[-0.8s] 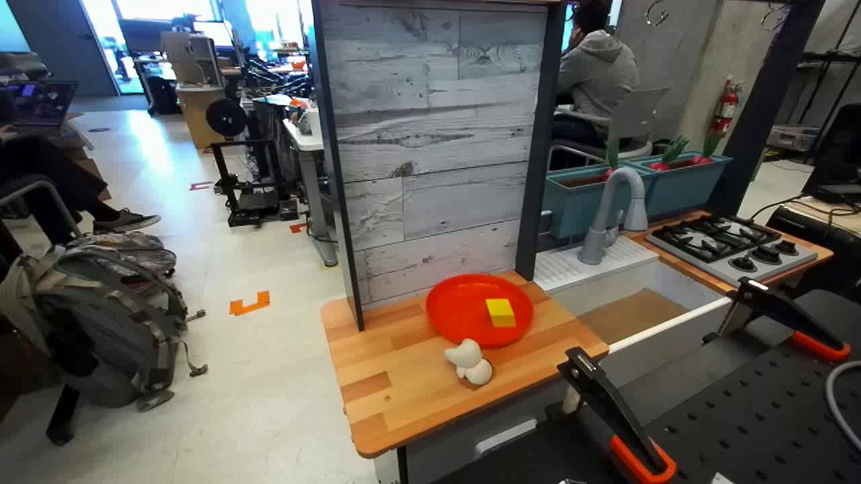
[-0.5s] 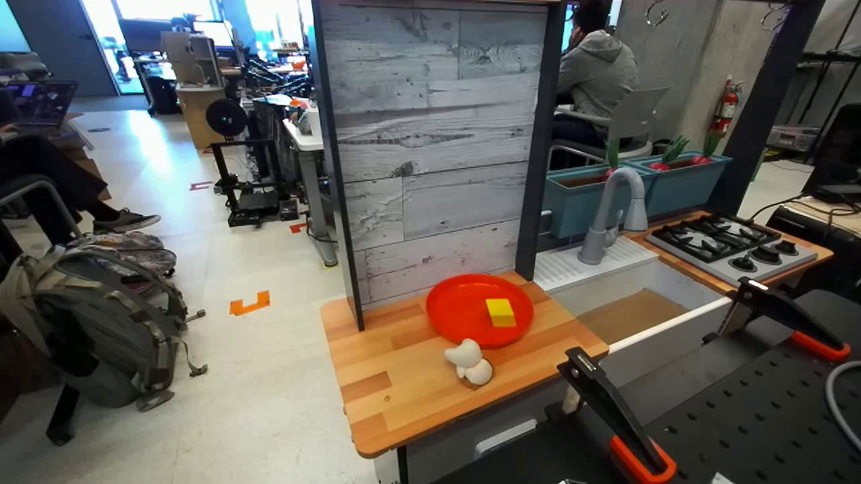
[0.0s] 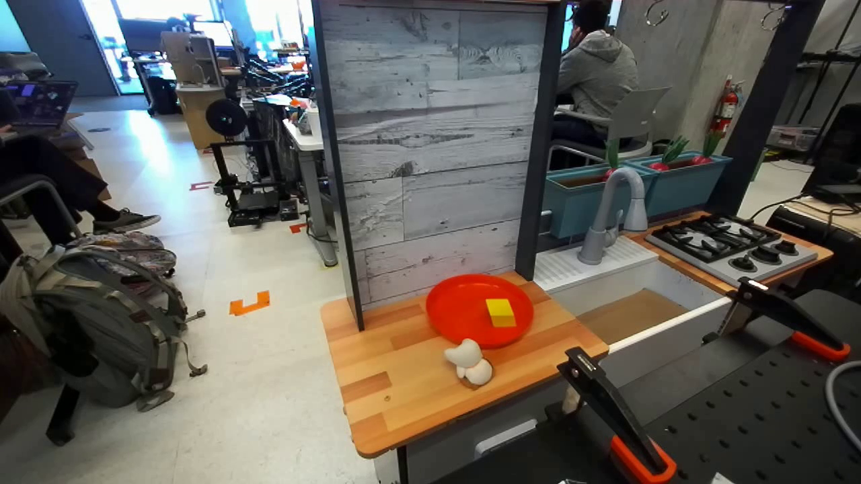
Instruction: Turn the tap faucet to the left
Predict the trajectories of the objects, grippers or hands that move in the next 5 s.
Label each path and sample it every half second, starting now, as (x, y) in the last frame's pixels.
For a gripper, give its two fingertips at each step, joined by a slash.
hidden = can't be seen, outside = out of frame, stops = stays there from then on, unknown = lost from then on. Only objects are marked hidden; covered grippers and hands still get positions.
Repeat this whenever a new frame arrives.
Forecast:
gray toy faucet: (613, 212) (613, 212) (613, 212) (613, 212) (613, 212) (612, 212) (611, 212) (608, 212) (600, 212) stops
gripper: outside (712, 57)/(646, 54) (693, 125)/(640, 128) (685, 169)/(636, 173) (674, 187)/(628, 192) (647, 195)/(613, 198) (634, 199)/(623, 200) (629, 200)/(617, 200) (608, 198)/(596, 196) (600, 197)/(589, 194) (600, 197)/(579, 190)

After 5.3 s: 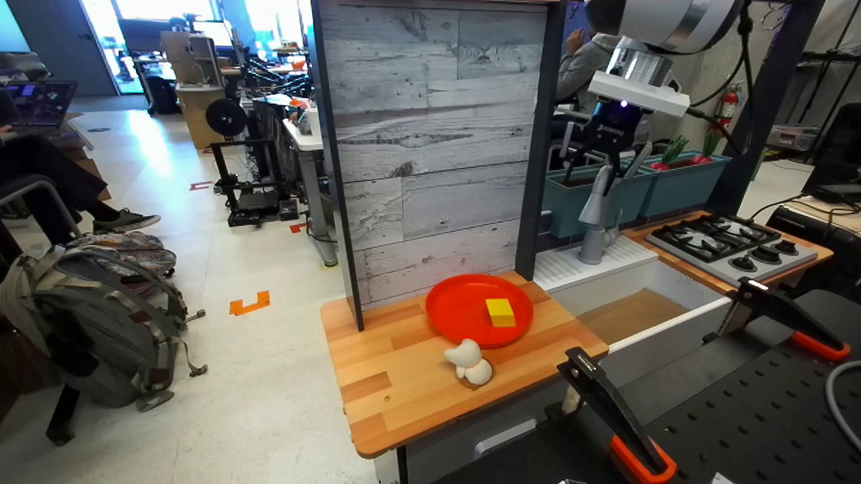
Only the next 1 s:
gripper: (601, 195)/(567, 184) (604, 188)/(558, 173) (610, 160)/(561, 144)

